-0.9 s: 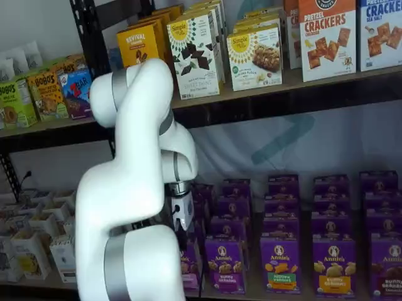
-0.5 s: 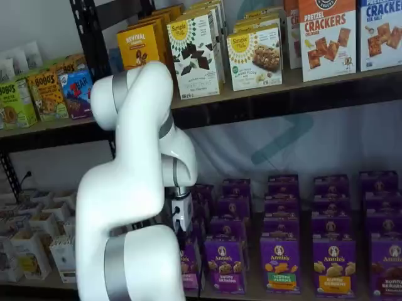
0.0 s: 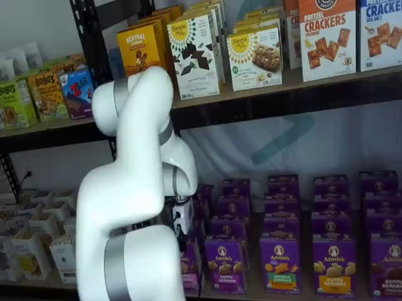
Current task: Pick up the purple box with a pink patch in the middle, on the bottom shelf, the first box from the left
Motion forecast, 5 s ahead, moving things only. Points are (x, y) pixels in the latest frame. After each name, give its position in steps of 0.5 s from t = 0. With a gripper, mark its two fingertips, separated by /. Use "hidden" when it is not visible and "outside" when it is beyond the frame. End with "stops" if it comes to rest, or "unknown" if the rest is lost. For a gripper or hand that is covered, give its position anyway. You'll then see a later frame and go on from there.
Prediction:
gripper: (184, 249)/(190, 229) (185, 251)/(192, 231) (187, 254)/(193, 235) (187, 257)/(193, 239) (187, 259)/(193, 241) (187, 260)/(192, 243) (187, 259)/(192, 246) (187, 259)/(191, 246) (188, 259)/(191, 249) stops

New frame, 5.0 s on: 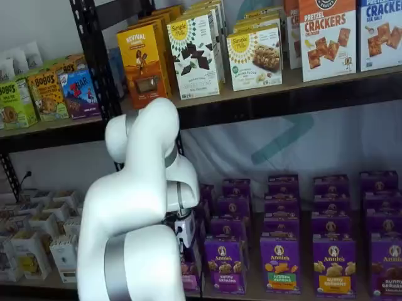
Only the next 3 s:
purple box with pink patch: (183, 264) (183, 263) (184, 263) (185, 261) (188, 260) (190, 255) (191, 253)
gripper: (189, 257)/(191, 250) (188, 257)/(191, 249) (187, 256)/(190, 249) (188, 252)/(191, 244) (190, 248)/(193, 240) (191, 243)/(194, 235) (195, 240)/(197, 232)

